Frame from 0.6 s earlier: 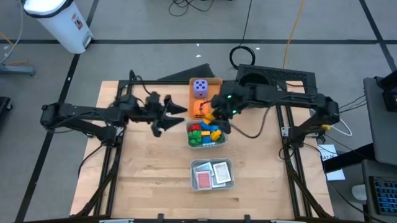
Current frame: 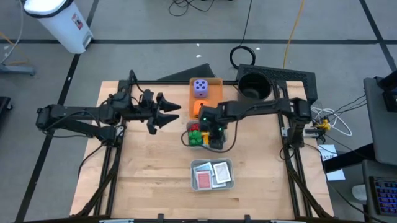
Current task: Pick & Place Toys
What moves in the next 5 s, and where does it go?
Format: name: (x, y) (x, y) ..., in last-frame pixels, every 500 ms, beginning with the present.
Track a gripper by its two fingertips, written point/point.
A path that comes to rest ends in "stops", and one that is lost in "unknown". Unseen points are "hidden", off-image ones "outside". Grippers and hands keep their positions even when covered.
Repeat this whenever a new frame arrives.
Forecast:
robot's left gripper: (181, 107)/(179, 116) (182, 108)/(181, 117) (183, 109)/(181, 118) (183, 110)/(181, 118) (182, 107)/(182, 116) (167, 96)/(165, 105) (151, 94)/(150, 102) (143, 100)/(140, 107) (144, 104)/(142, 110) (146, 109)/(146, 110) (152, 114)/(152, 114)
robot's right gripper: (209, 143)/(209, 139) (214, 143)/(214, 139) (212, 143)/(212, 139) (212, 144)/(212, 139) (210, 140)/(211, 132) (206, 113)/(207, 106) (230, 105)/(231, 102) (246, 102)/(246, 102) (252, 104)/(252, 104) (248, 112)/(248, 112) (246, 116)/(246, 116)

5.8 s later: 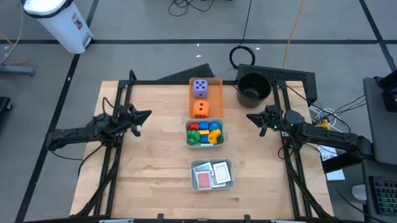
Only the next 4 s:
robot's left gripper: (153, 112)/(153, 112) (156, 122)/(156, 122) stops

